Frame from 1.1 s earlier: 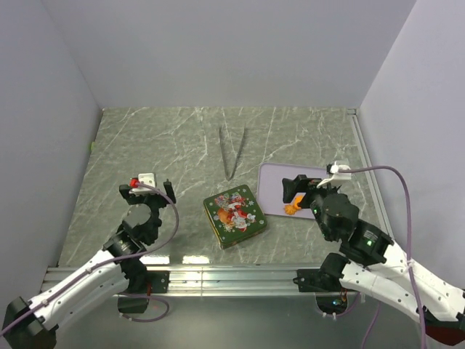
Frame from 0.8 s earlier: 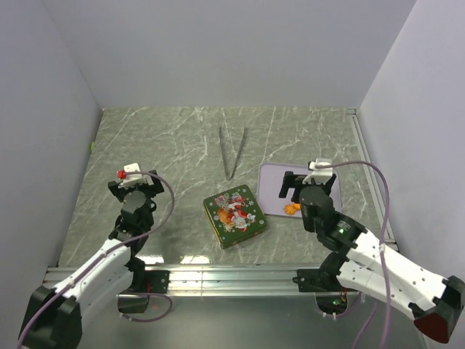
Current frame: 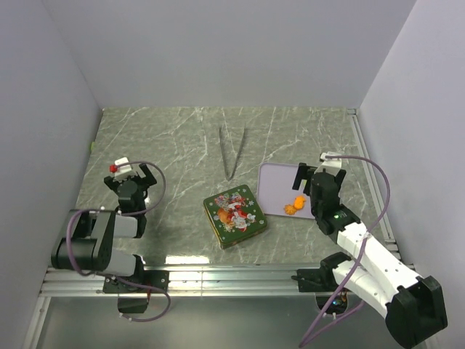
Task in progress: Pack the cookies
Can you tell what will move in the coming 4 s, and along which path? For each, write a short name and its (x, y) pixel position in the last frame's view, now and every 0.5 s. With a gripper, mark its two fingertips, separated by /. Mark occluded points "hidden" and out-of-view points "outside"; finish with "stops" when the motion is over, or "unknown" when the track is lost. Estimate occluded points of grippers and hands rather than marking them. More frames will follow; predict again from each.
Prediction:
robot's left gripper: (122, 175)/(145, 167) (129, 170)/(152, 165) (129, 170)/(152, 165) (129, 170)/(152, 165) (131, 168)/(154, 165) stops
robot's right gripper: (301, 174)/(326, 178) (297, 175)/(321, 179) (311, 179)/(335, 186) (308, 167)/(330, 170) (307, 162)/(329, 165) stops

